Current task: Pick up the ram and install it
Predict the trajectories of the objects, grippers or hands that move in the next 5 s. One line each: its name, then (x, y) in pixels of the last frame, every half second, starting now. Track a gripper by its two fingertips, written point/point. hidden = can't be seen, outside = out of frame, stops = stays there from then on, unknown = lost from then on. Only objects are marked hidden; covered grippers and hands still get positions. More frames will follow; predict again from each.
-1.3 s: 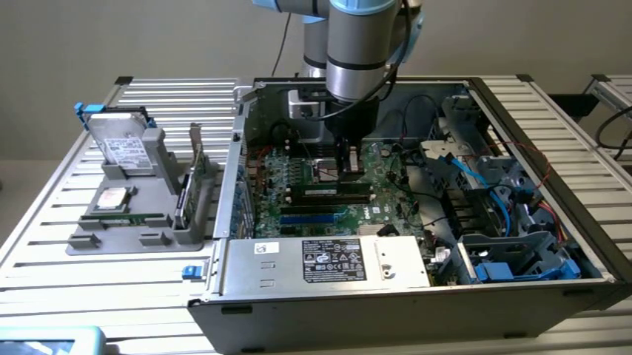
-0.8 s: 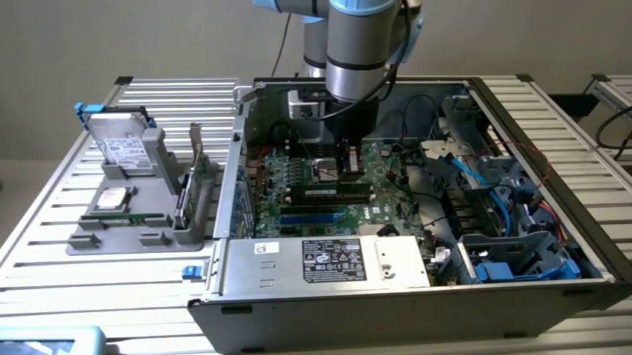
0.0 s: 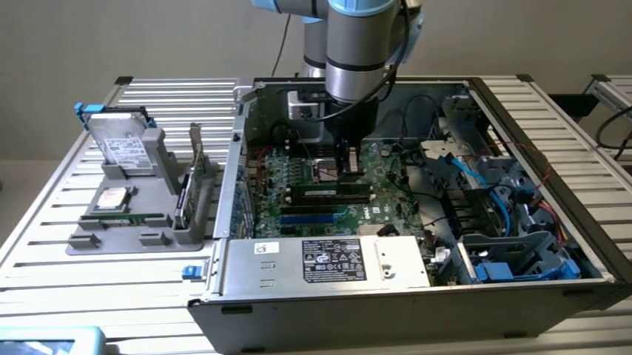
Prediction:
gripper: (342, 190)/(342, 191) (342, 190)/(342, 191) (341, 190)/(342, 192) (341, 191)/(341, 192) (341, 191)/(341, 193) (341, 192)/(342, 193) (342, 192)/(342, 193) (342, 190)/(343, 195) (342, 187)/(343, 192) (343, 182)/(344, 187) (346, 177)/(347, 182)

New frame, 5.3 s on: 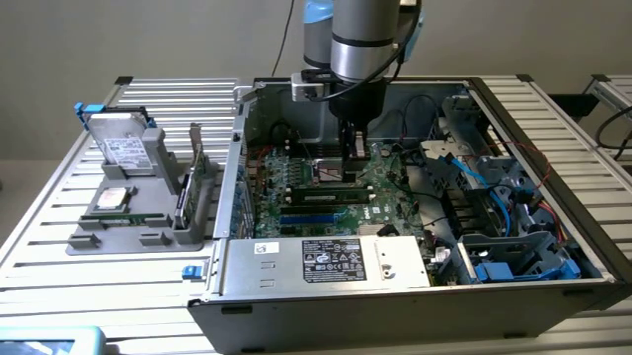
gripper: (346, 177)/(348, 182) (346, 177)/(348, 182) (347, 177)/(348, 182) (347, 179)/(347, 179) (350, 179)/(350, 180) (351, 181)/(351, 181) (350, 183)/(350, 183) (353, 184)/(353, 185) stops

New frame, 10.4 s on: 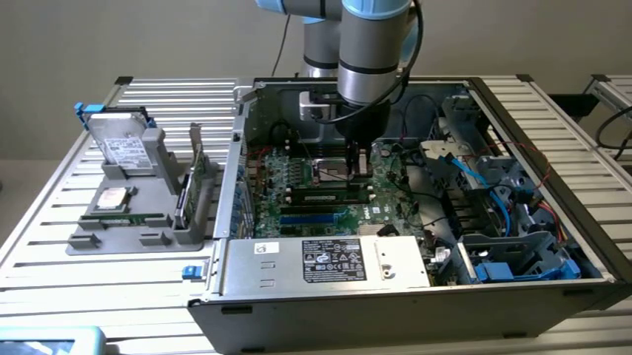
gripper: (352, 191)/(352, 191) (352, 191)/(352, 192) (351, 192)/(351, 192) (350, 188)/(350, 189) (338, 186)/(339, 187) (328, 187)/(328, 187) stops

